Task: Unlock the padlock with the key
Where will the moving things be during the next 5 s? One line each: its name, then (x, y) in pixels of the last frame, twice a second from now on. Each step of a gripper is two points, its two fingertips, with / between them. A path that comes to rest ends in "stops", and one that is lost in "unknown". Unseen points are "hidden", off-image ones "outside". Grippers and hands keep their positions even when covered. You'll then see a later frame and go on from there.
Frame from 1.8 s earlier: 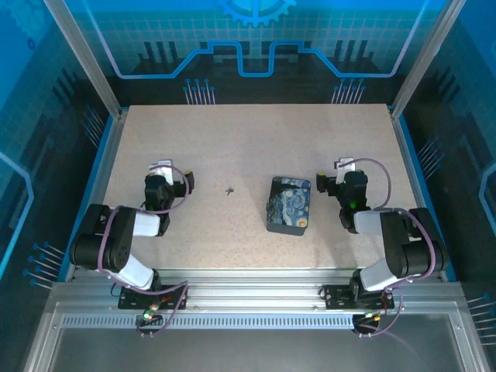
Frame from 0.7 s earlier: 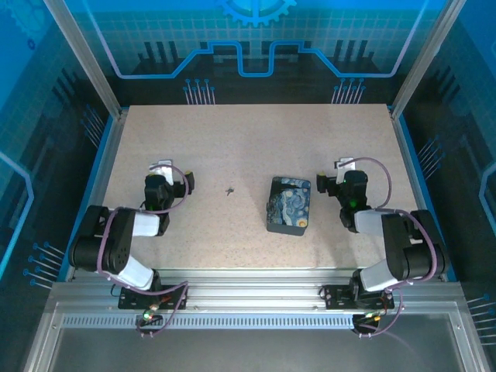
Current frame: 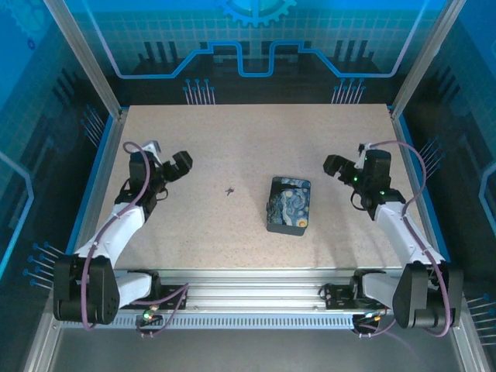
Starry Night tin box: (288, 205) (288, 205) (283, 205) (278, 204) (275, 204) (271, 204) (267, 201) (273, 188) (271, 178) stops
small blue padlock: (267, 208) (267, 208) (263, 210) (258, 213) (256, 216) (256, 219) (262, 221) (273, 209) (271, 199) stops
robot's left gripper: (165, 167)/(186, 156) (206, 195)/(225, 188) (211, 199)/(230, 192) (235, 171)/(253, 166) (253, 179)/(270, 177) (245, 191)/(260, 189) (241, 201)/(253, 198) (249, 193)/(261, 190) (246, 181)/(259, 177) (244, 180)/(258, 176) (228, 175)/(242, 170)
robot's right gripper: (330, 161)/(352, 171) (297, 182)/(317, 191) (267, 173)/(287, 177) (287, 185)/(310, 191) (289, 211)/(307, 222) (283, 205)/(297, 215) (281, 186)/(294, 195) (284, 165)/(295, 173) (281, 160)/(295, 169) (280, 155)/(296, 165) (286, 155)/(301, 162)

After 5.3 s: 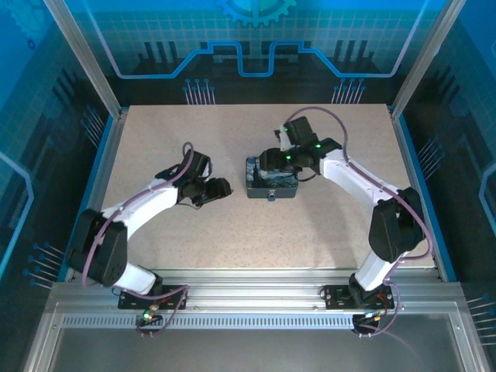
small metal key: (229, 191) (229, 191) (229, 191) hidden hidden hidden (258, 157) stops
robot's left gripper: (212, 198)/(227, 192) (190, 211)/(205, 202) (186, 218)/(201, 208) (185, 222)/(200, 212) (186, 223)/(200, 213) (187, 214)/(201, 204) (203, 178)/(212, 169) (232, 154)/(237, 149) (252, 149)/(255, 146) stops
robot's right gripper: (262, 164)/(277, 165) (229, 175)/(241, 171) (223, 187)/(233, 182) (227, 195)/(235, 190) (229, 190)/(229, 190) (232, 180)/(233, 180) (255, 163)/(255, 163) (264, 162)/(264, 162) (262, 159)/(262, 158) stops

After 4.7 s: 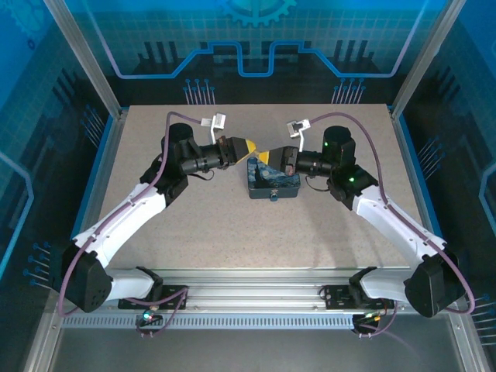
robot's right gripper: (261, 156)/(261, 156) (262, 155)/(263, 156) (272, 157)/(276, 158) (270, 149)/(273, 149) (261, 151)/(263, 151) (259, 152)/(260, 152) (257, 150)/(258, 151) (253, 151)/(253, 152) (254, 152)/(254, 152) (255, 153)/(255, 153) (262, 154)/(263, 154)

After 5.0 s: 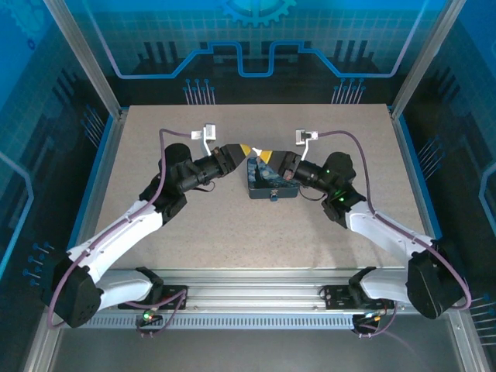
Starry Night tin box: (274, 177) (274, 177) (274, 177) (272, 177) (263, 181) (258, 182) (256, 181) stops
small metal key: (257, 152) (290, 150) hidden hidden hidden hidden hidden hidden hidden hidden hidden
small blue padlock: (274, 198) (274, 198) (274, 198) (274, 198) (264, 201) (258, 201) (255, 200) stops
robot's left gripper: (246, 151)/(249, 149) (241, 179)/(251, 174) (253, 208)/(270, 204) (252, 208)/(271, 206) (254, 203)/(272, 203) (256, 201)/(275, 205) (252, 200)/(272, 205) (253, 200)/(267, 205) (257, 200)/(268, 204) (256, 199)/(266, 202) (256, 202)/(264, 203)
robot's right gripper: (262, 154)/(262, 154) (293, 153)/(293, 153) (307, 154)/(307, 154) (301, 159)/(301, 159) (288, 164)/(288, 164) (286, 166)/(287, 166) stops

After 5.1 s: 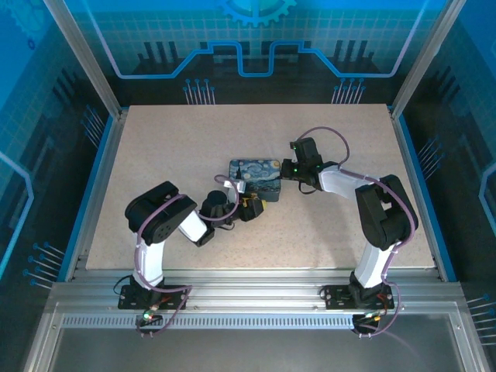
small metal key: hidden hidden hidden hidden hidden hidden (285, 170) (292, 174) (298, 176) stops
small blue padlock: (254, 198) (254, 198) (254, 198) (254, 197) (254, 196) (254, 195) (254, 195) (258, 189) (261, 184) stops
robot's left gripper: (258, 201)/(265, 202) (258, 201)/(265, 202) (258, 202)/(260, 202) (259, 200)/(266, 200) (260, 198)/(267, 198) (258, 198)/(260, 198) (257, 199)/(258, 199) (259, 191)/(261, 190) stops
robot's right gripper: (284, 169)/(285, 169) (284, 169)/(284, 169) (284, 169)/(285, 169) (284, 168)/(284, 168) (283, 168)/(283, 168) (282, 169)/(282, 169) (283, 170)/(283, 170) (296, 177)/(296, 177) (300, 177)/(300, 177) (297, 175)/(297, 175) (307, 164)/(307, 164)

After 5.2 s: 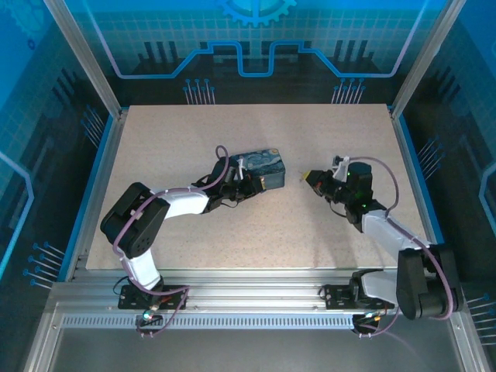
small metal key: (301, 175) (282, 189) (270, 191) (268, 190) stops
robot's right gripper: (304, 175)/(304, 175) (281, 192)/(281, 192) (271, 193)/(271, 193) (270, 190)/(270, 190) (271, 190)/(271, 190) (272, 191)/(272, 191) (275, 189)/(275, 190) (271, 194)/(271, 194) (271, 191)/(271, 191) stops

